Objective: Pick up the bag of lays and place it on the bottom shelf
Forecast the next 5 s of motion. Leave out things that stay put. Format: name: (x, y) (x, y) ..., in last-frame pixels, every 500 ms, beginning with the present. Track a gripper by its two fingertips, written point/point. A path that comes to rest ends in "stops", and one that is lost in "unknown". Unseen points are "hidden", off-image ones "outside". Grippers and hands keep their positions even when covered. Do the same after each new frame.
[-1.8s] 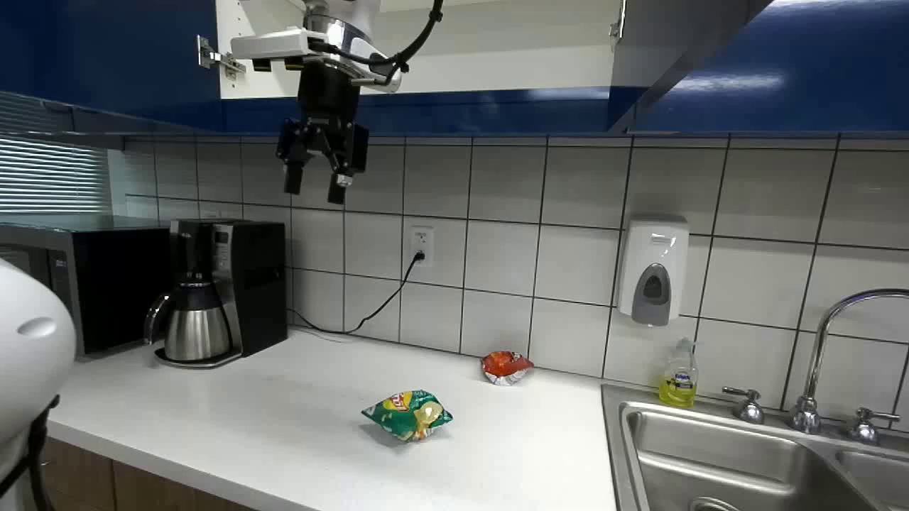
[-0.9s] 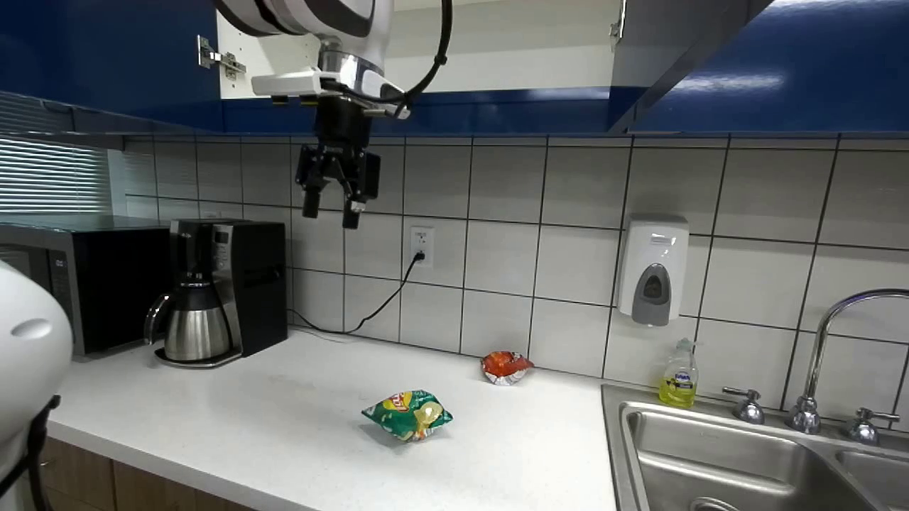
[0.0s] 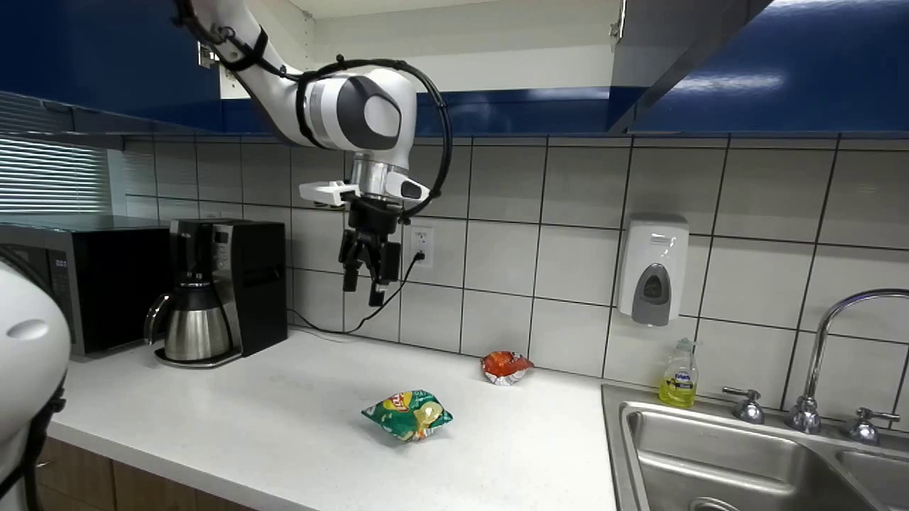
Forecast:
gripper: (377, 305)/(350, 292) (388, 337)/(365, 322) (395, 357)/(375, 340) (405, 371)/(387, 353) (416, 387)/(398, 368) (415, 399)/(397, 381) (414, 407)/(396, 389) (417, 412)/(400, 393) (411, 413)/(400, 401) (405, 406)/(404, 405) (405, 401)/(405, 400)

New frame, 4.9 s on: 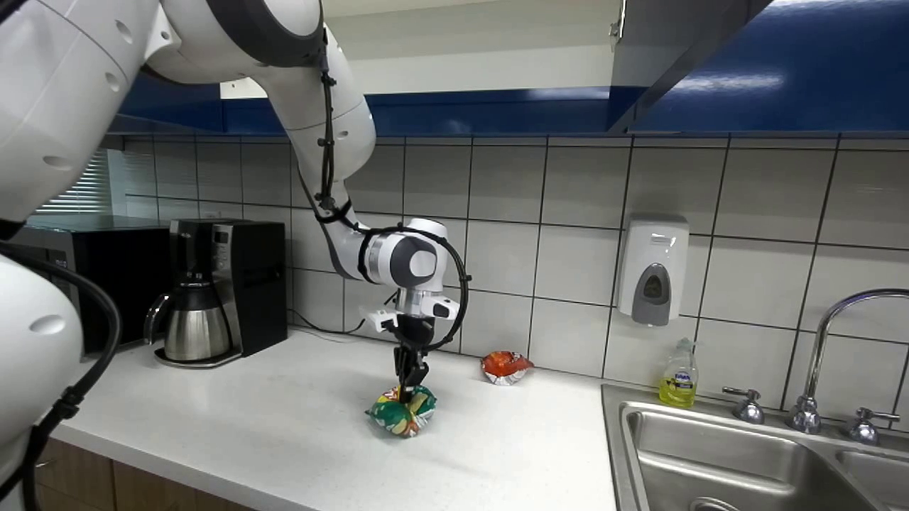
green Lay's chip bag: (403, 410) (386, 386) (368, 376) (349, 373) (327, 352) (308, 305) (306, 210) (305, 115) (315, 52) (340, 34) (363, 40)
gripper: (405, 403)/(404, 402) (398, 380)/(397, 380) (369, 367)/(368, 367) (355, 369)/(355, 369) (330, 352)/(329, 352) (310, 299)/(309, 299) (296, 196)/(295, 196) (299, 95)/(298, 95) (313, 39)/(312, 39) (340, 24)/(340, 24) (363, 31)/(363, 31)

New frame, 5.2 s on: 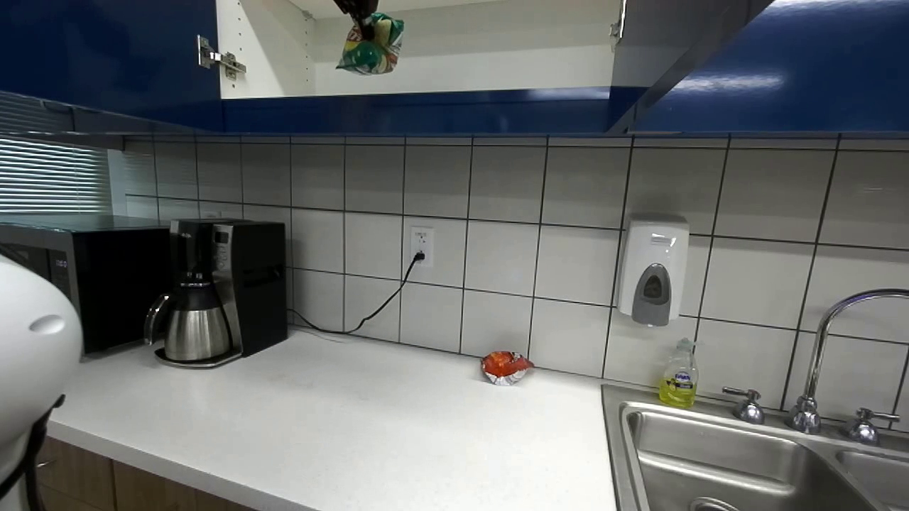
green Lay's chip bag: (371, 45) (388, 67) (398, 79) (403, 87) stops
gripper: (371, 39)/(370, 39) (388, 60)/(388, 60) (397, 72)/(397, 72) (406, 78)/(394, 75) (411, 69)/(385, 64) (407, 63)/(381, 58) (389, 52)/(358, 53) (378, 43)/(339, 49) (370, 66)/(328, 71) (347, 101)/(302, 103) (333, 138)/(286, 140)

